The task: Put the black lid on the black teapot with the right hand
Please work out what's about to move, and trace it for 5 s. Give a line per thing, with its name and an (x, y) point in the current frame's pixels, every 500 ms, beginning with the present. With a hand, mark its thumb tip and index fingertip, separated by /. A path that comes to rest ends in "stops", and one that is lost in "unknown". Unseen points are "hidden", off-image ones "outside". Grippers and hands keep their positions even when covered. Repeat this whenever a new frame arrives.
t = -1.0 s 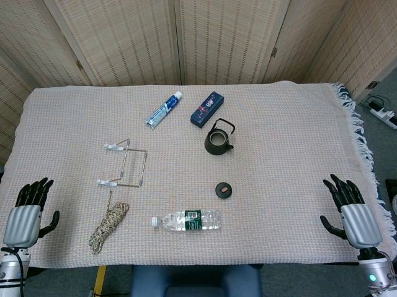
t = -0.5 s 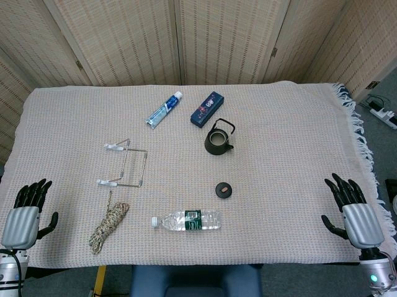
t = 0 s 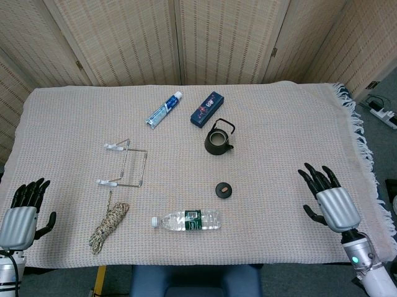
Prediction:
black teapot lid: (223, 190) (223, 190) (223, 190) (223, 190) (223, 190) (224, 190) (225, 177) (225, 149) (219, 139) stops
left robot hand: (54, 212)/(50, 181) (55, 213)/(50, 181) (52, 214)/(48, 183) (49, 216)/(44, 184) (48, 217)/(43, 185) (46, 217)/(41, 186) (46, 217)/(40, 187) (46, 217)/(41, 186) (42, 218)/(36, 187) stops
right robot hand: (305, 205)/(298, 170) (263, 204)/(246, 173) (239, 203)/(219, 178) (229, 200)/(214, 181) (226, 196)/(215, 183) (225, 194)/(215, 183) (225, 181)/(216, 170) (225, 154)/(217, 143) (219, 142)/(210, 130) (217, 139)/(209, 127) (218, 148)/(207, 131)

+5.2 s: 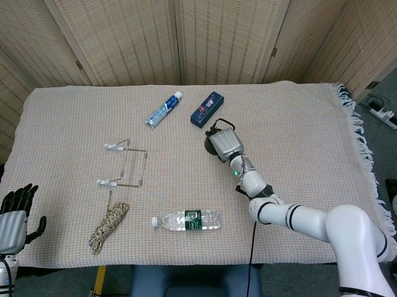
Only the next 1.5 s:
right robot hand: (218, 153)/(207, 133) (222, 161)/(209, 138) (221, 164)/(209, 142) (227, 163)/(215, 139)

